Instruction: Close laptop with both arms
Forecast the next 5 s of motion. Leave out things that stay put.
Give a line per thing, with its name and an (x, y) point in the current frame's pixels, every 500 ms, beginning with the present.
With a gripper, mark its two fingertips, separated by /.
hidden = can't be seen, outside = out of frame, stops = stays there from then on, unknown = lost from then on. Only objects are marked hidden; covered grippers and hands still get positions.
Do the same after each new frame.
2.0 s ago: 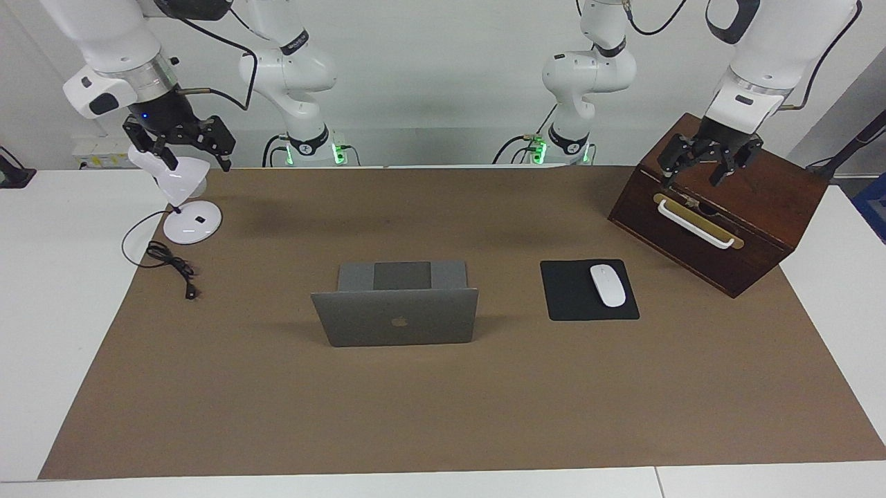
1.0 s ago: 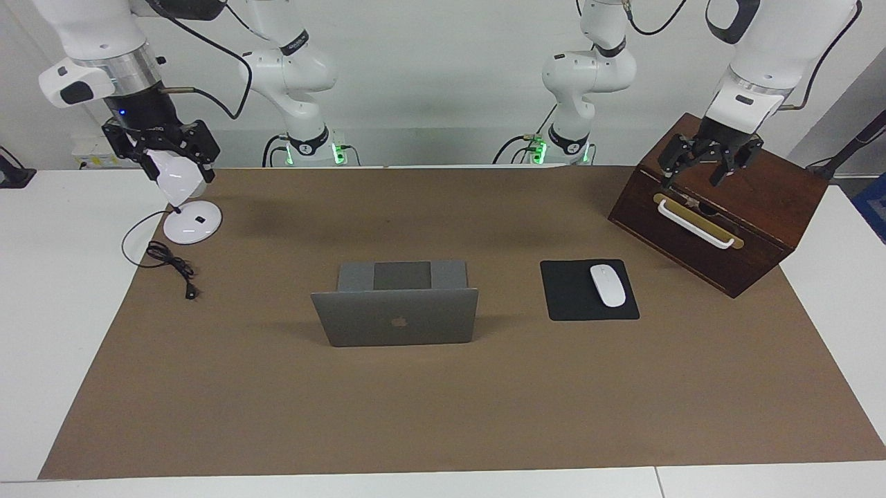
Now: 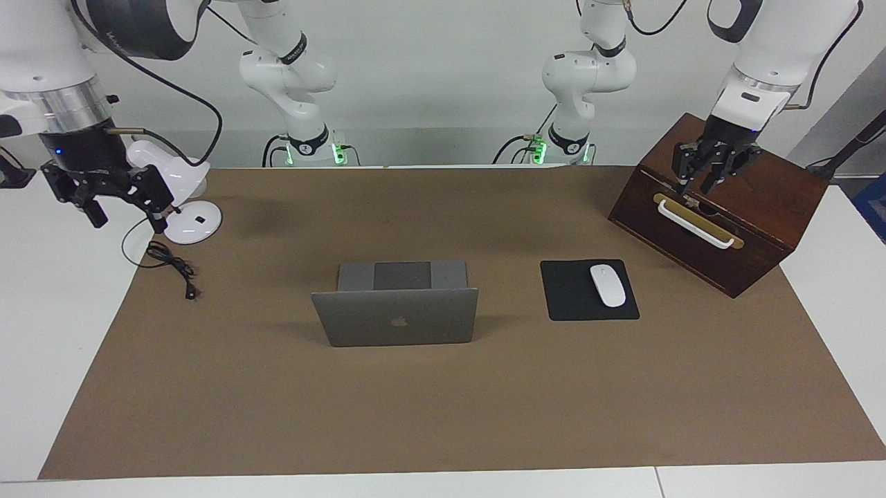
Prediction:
robot's left gripper: (681, 191)/(706, 189) (709, 198)/(710, 198) (683, 218)/(684, 218) (631, 232)/(631, 232) (568, 239)/(568, 239) (514, 244)/(515, 244) (480, 263)/(481, 263) (463, 276)/(463, 277) (456, 276)/(457, 276) stops
robot's right gripper: (103, 224)/(159, 229) (117, 250)/(175, 253) (132, 277)/(176, 279) (210, 312)/(212, 312) (273, 330)/(274, 330) (349, 332)/(349, 332) (373, 318)/(374, 318) (380, 310)/(380, 310) (380, 307)/(380, 307) (382, 306)/(382, 306) (377, 299)/(378, 299)

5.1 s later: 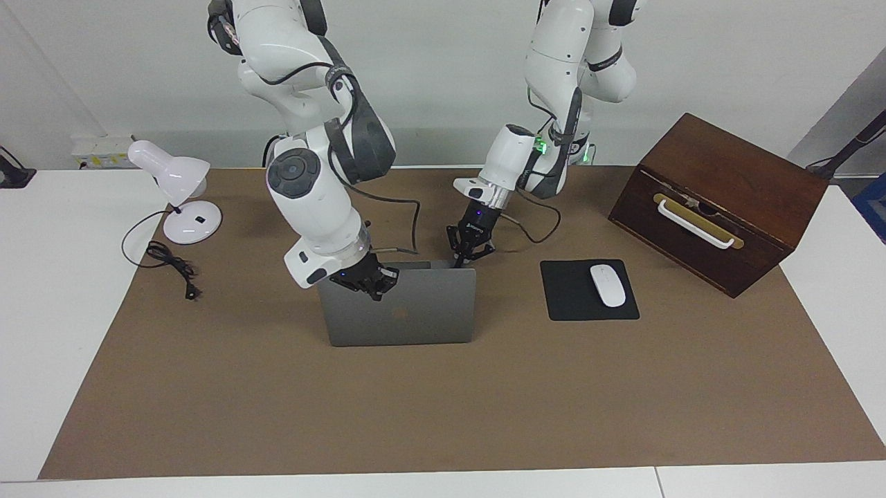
robot's right gripper: (378, 297)/(378, 297) (380, 294)/(380, 294) (381, 298)/(381, 298) (383, 302)/(383, 302) (386, 302)/(386, 302) (387, 303)/(387, 303) (387, 303)/(387, 303) (387, 303)/(387, 303) (381, 305)/(381, 305) (338, 312)/(342, 312) (219, 295)/(251, 296)

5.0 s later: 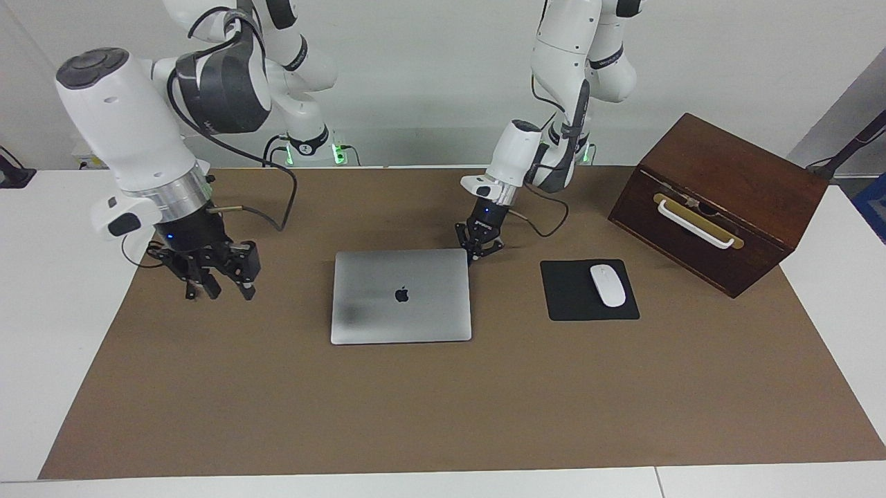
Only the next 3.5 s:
robot's left gripper: (466, 268)/(467, 268) (495, 245)/(495, 245) (524, 220)/(525, 221) (555, 210)/(590, 218) (629, 197)/(673, 200) (667, 189)/(713, 189) stops
robot's right gripper: (219, 295)/(251, 296) (157, 247)/(216, 248) (190, 218)/(242, 223) (201, 214)/(249, 219) (174, 212)/(227, 213) (176, 191)/(229, 191) (178, 179)/(231, 179) (180, 174)/(232, 174)

